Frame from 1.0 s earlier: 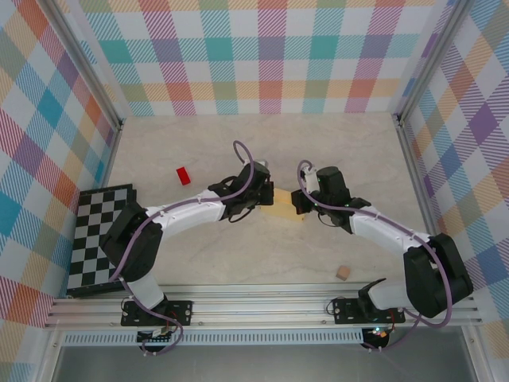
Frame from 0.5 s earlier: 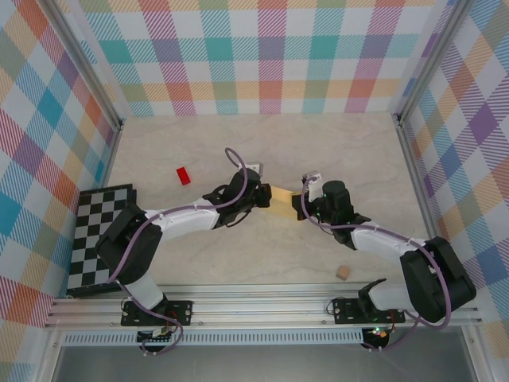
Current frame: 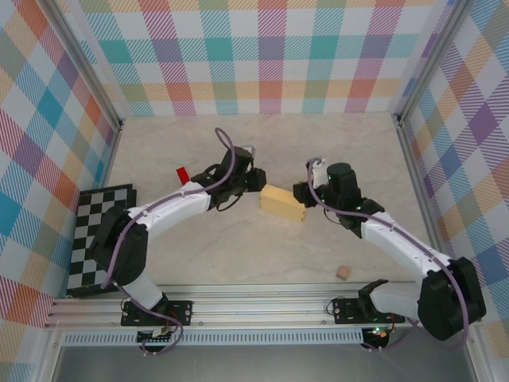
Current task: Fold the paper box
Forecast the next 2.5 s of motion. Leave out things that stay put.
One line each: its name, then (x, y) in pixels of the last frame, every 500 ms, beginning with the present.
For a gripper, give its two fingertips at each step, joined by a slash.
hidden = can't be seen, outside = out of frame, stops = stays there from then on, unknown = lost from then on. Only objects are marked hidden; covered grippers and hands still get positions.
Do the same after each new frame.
robot's left gripper: (255, 177)/(262, 177) (252, 187)/(267, 187) (255, 194)/(265, 194) (234, 210)/(248, 210) (168, 194)/(195, 193) (160, 193)/(186, 191)
robot's right gripper: (294, 187)/(299, 185) (302, 204)/(317, 205) (304, 207)/(317, 211) (310, 219)/(322, 222) (336, 202)/(364, 202) (336, 189)/(361, 189)

